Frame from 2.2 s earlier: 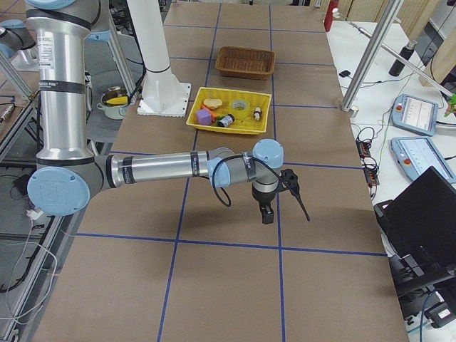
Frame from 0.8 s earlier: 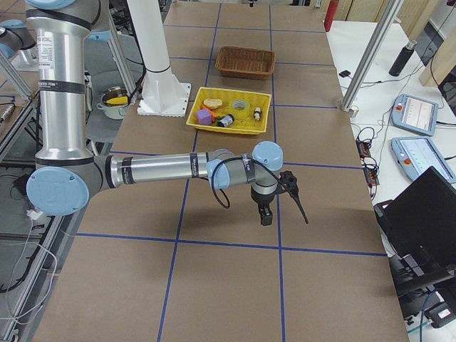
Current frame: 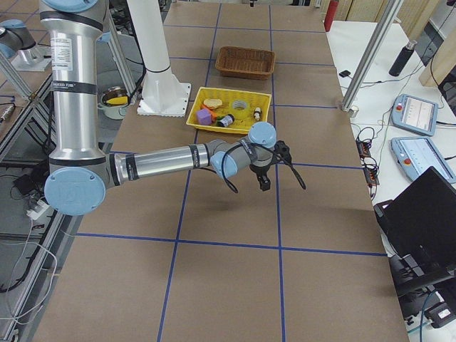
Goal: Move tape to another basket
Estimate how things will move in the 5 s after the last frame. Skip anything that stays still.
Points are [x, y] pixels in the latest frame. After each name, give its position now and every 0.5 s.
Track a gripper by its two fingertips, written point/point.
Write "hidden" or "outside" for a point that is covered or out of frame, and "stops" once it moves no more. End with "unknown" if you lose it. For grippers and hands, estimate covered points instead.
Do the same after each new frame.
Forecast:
yellow tape roll: [239, 108] [239, 108] [239, 108] [239, 108] [239, 108] [242, 104] [247, 97] [247, 84] [245, 66] [244, 50] [242, 49]
robot's left gripper: [254, 4]/[250, 9] [253, 4]/[250, 10] [253, 5]/[249, 11] [253, 6]/[249, 11] [253, 6]/[250, 11] [252, 6]/[249, 11] [252, 7]/[249, 11] [254, 17]/[253, 18] [257, 29]/[257, 26] [253, 38]/[255, 32] [246, 41]/[255, 28]
robot's right gripper: [254, 167]/[262, 186] [252, 121]/[255, 138] [245, 98]/[248, 112] [241, 105]/[246, 116] [238, 109]/[243, 120] [239, 113]/[241, 117] [246, 101]/[247, 105] [248, 83]/[248, 87] [244, 68]/[244, 72] [242, 61]/[241, 65] [242, 57]/[241, 61]

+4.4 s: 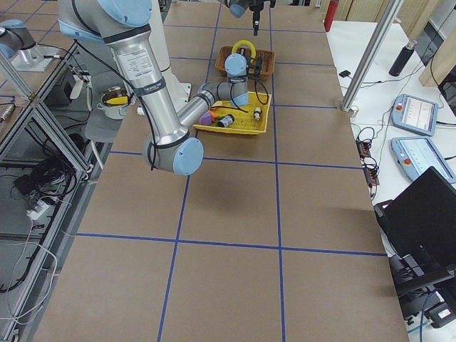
yellow tape roll: [244, 51] [242, 49] [241, 48] [239, 47] [237, 46] [237, 46] [234, 46] [239, 44] [249, 42] [257, 42] [257, 44]
robot's left gripper: [254, 37]/[255, 32] [248, 40]/[256, 28] [240, 42]/[250, 27] [238, 44]/[247, 29] [235, 47]/[244, 32] [235, 46]/[242, 36] [236, 43]/[239, 39] [238, 41]/[240, 38] [251, 40]/[253, 37] [258, 44]/[259, 42] [259, 44]/[260, 44]
robot's right gripper: [242, 61]/[241, 65] [242, 58]/[241, 62] [239, 55]/[238, 59] [234, 55]/[233, 59] [234, 54]/[233, 57] [235, 53]/[233, 57] [236, 50]/[232, 62] [240, 50]/[234, 66] [244, 73]/[241, 91] [250, 121]/[251, 140] [262, 152]/[265, 173]

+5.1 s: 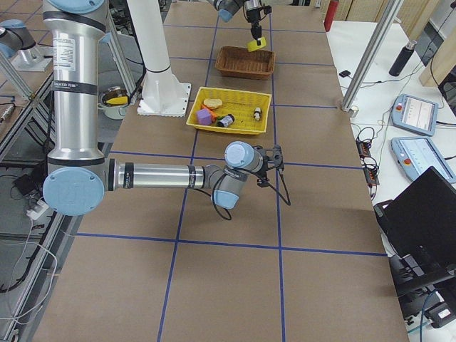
yellow tape roll: [256, 44] [253, 52] [249, 60] stops
robot's left gripper: [256, 47]/[258, 47] [246, 56]/[247, 57] [248, 67]/[249, 68] [248, 69]/[249, 71] [249, 60]/[251, 66] [256, 28]/[255, 35] [268, 2]/[264, 9] outside/[265, 2] outside/[265, 3] stops
robot's right gripper: [264, 157]/[267, 178] [267, 167]/[272, 187] [261, 177]/[267, 196] [259, 177]/[265, 196] [258, 176]/[265, 196] [261, 175]/[267, 195] [264, 171]/[270, 191] [264, 174]/[269, 195] [264, 179]/[270, 201] [267, 177]/[274, 198] [274, 176]/[281, 197]

